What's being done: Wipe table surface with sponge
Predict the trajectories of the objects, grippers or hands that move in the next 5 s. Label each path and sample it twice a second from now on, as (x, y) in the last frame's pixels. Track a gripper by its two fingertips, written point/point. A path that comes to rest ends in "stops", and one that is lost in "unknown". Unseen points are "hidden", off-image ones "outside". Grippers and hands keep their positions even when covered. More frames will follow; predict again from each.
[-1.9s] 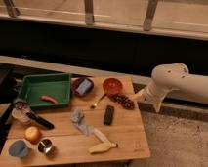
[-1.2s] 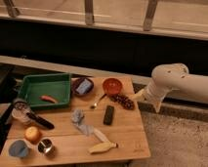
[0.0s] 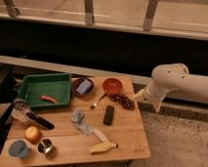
robot's right gripper: (136, 99)/(158, 109) (134, 94)/(156, 103) (119, 84)/(141, 90) (120, 84)/(142, 91) (112, 75)/(133, 81) (101, 67)/(121, 73) (101, 67)/(120, 73) (102, 70)/(121, 75) (88, 67)/(107, 71) (78, 69)/(98, 73) (77, 69)/(97, 74)

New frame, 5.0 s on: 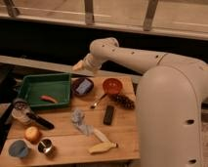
robot's right gripper: (77, 69)/(97, 74) (71, 72)/(91, 76) (67, 74)/(87, 78) (71, 74)/(89, 80) (71, 74)/(90, 79) (74, 77)/(91, 84) (76, 78)/(92, 86) (76, 79)/(93, 87) (81, 82)/(88, 86) (84, 83)/(85, 84) (84, 83)/(85, 83)

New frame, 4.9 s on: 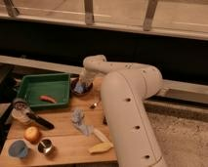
blue sponge: (81, 86) (79, 84) (80, 79) (78, 78) (73, 85) (72, 90) (72, 97) (75, 102) (81, 106) (86, 110) (91, 114)
robot's right gripper: (84, 83)/(85, 83) (84, 81)/(85, 81) (87, 76)/(88, 77) (86, 73)/(87, 74) (80, 83)/(81, 83) (79, 88)/(80, 88) (77, 91)/(78, 91) (83, 100)/(84, 100) (95, 107)/(96, 107) (95, 108)/(96, 108) (96, 110)/(97, 110)

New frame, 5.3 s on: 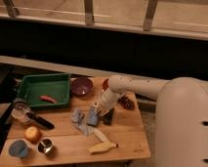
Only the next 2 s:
blue sponge: (93, 116) (98, 119) (101, 116) (103, 113) (96, 116)
metal spoon: (98, 102) (95, 101) (96, 99) (98, 96) (100, 94)
black remote control: (109, 115) (110, 115) (114, 115) (118, 115) (118, 115)
robot's right gripper: (99, 112)/(100, 113) (104, 115)/(105, 116) (110, 115)/(111, 116) (110, 109)/(111, 109) (101, 110)/(102, 110)

